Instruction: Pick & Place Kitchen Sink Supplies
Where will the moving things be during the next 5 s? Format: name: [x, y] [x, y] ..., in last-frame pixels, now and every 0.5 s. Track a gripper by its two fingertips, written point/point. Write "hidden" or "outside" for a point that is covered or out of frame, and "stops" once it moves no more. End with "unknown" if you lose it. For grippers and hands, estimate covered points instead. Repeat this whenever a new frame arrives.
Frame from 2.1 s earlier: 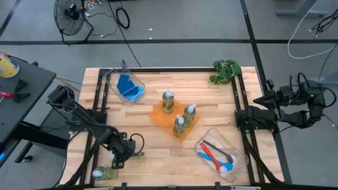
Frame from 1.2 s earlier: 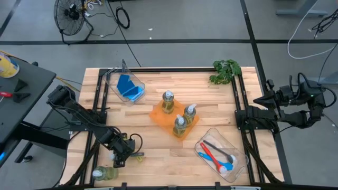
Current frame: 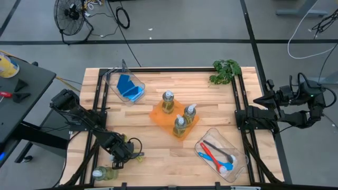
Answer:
gray dish brush: [127, 155] [126, 156] [124, 157] [125, 156] [125, 154] [125, 153] [131, 146] [140, 137] [148, 127] [156, 113] [164, 96]
robot's left gripper: [123, 155]/[123, 160] [122, 157]/[122, 159] [120, 159]/[120, 161] [122, 158]/[121, 160] [121, 155]/[121, 157] [122, 154]/[122, 155] [121, 153]/[121, 155] [127, 152]/[126, 155] [144, 134]/[144, 137] [157, 105]/[157, 108] [167, 84]/[167, 86]
robot's right gripper: [253, 102]/[252, 101] [253, 102]/[252, 101] [253, 102]/[252, 101] [253, 102]/[252, 101] [253, 102]/[252, 101] [253, 102]/[252, 101] [253, 102]/[252, 101] [253, 102]/[252, 101] [253, 102]/[252, 101] [252, 100]/[252, 100] [257, 94]/[256, 93]

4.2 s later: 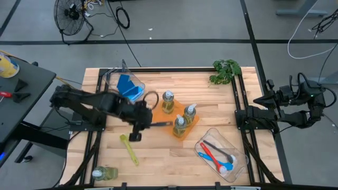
gray dish brush: [151, 124] [159, 107] [167, 90] [175, 73] [183, 77] [185, 79] [188, 80] [188, 78] [188, 76] [194, 86] [206, 105]
robot's left gripper: [150, 126]/[149, 128] [160, 96]/[160, 98] [168, 78]/[168, 80] [175, 77]/[175, 80] [184, 82]/[183, 85] [185, 83]/[184, 85] [189, 85]/[189, 88] [188, 82]/[188, 84] [187, 77]/[186, 81] [175, 64]/[174, 75] [167, 57]/[165, 68]
robot's right gripper: [253, 102]/[252, 101] [252, 100]/[252, 99] [262, 88]/[262, 88] [240, 73]/[240, 71] [218, 77]/[217, 68] [200, 81]/[198, 67] [192, 78]/[189, 65] [190, 74]/[188, 67] [188, 69]/[188, 67] [194, 71]/[194, 69] [204, 97]/[202, 95]

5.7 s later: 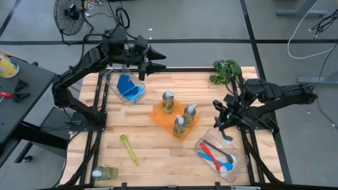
gray dish brush: [222, 130] [226, 138] [221, 144] [220, 148] [219, 150] [218, 152] [217, 154] stops
robot's left gripper: [166, 57]/[166, 67] [165, 61]/[165, 70] [160, 70]/[161, 79] [153, 77]/[154, 87] [148, 75]/[150, 85] [147, 75]/[148, 86] [147, 75]/[148, 86] [145, 79]/[145, 91] [141, 95]/[139, 107] [130, 108]/[127, 119] [126, 127]/[118, 136]
robot's right gripper: [219, 129]/[216, 127] [220, 140]/[218, 137] [211, 144]/[211, 141] [210, 148]/[210, 146] [210, 144]/[211, 142] [211, 151]/[212, 149] [210, 157]/[214, 151] [201, 163]/[203, 156] [190, 148]/[191, 141] [184, 129]/[184, 124] [182, 124]/[183, 120]

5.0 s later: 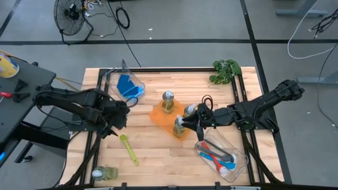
green dish brush: [129, 150] [129, 150] [129, 150] [129, 150] [129, 149] [129, 149] [129, 149] [128, 149] [129, 149] [133, 148] [141, 137]
robot's left gripper: [126, 127]/[118, 136] [129, 141]/[119, 148] [130, 144]/[120, 151] [132, 146]/[124, 152] [129, 141]/[121, 147] [129, 139]/[121, 145] [128, 142]/[124, 145] [126, 144]/[125, 145] [126, 144]/[124, 145] [129, 142]/[128, 143] [136, 134]/[134, 135]

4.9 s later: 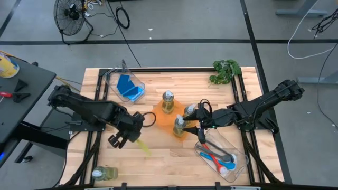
green dish brush: [139, 142] [148, 117] [149, 89] [153, 68] [155, 62] [166, 66] [178, 70] [181, 71] [184, 73] stops
robot's left gripper: [135, 136]/[133, 137] [144, 114]/[143, 116] [148, 88]/[148, 90] [153, 67]/[153, 70] [154, 63]/[154, 66] [162, 64]/[162, 66] [176, 71]/[175, 74] [183, 75]/[183, 77] stops
robot's right gripper: [183, 129]/[183, 120] [181, 127]/[182, 117] [180, 117]/[181, 106] [181, 104]/[184, 93] [182, 92]/[184, 83] [183, 83]/[185, 72] [183, 81]/[185, 69] [183, 77]/[186, 66] [183, 77]/[186, 68] [184, 74]/[185, 70] [184, 73]/[185, 71]

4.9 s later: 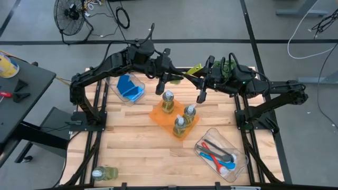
green dish brush: [186, 74] [187, 73] [195, 88] [205, 111] [215, 135] [220, 150] [219, 153] [218, 156] [217, 158] [215, 158] [213, 159]
robot's left gripper: [183, 75]/[183, 78] [181, 68]/[181, 77] [162, 59]/[163, 72] [145, 50]/[148, 64] [142, 52]/[145, 66] [142, 53]/[145, 67] [142, 53]/[145, 67] [142, 53]/[145, 67] [142, 53]/[145, 67] [142, 53]/[145, 67] [141, 56]/[143, 70]
robot's right gripper: [184, 74]/[185, 71] [185, 73]/[186, 71] [193, 86]/[193, 84] [203, 114]/[202, 112] [214, 135]/[213, 133] [217, 153]/[216, 152] [220, 157]/[219, 156] [216, 160]/[217, 158] [217, 159]/[218, 158] [217, 160]/[217, 155] [216, 165]/[216, 158]

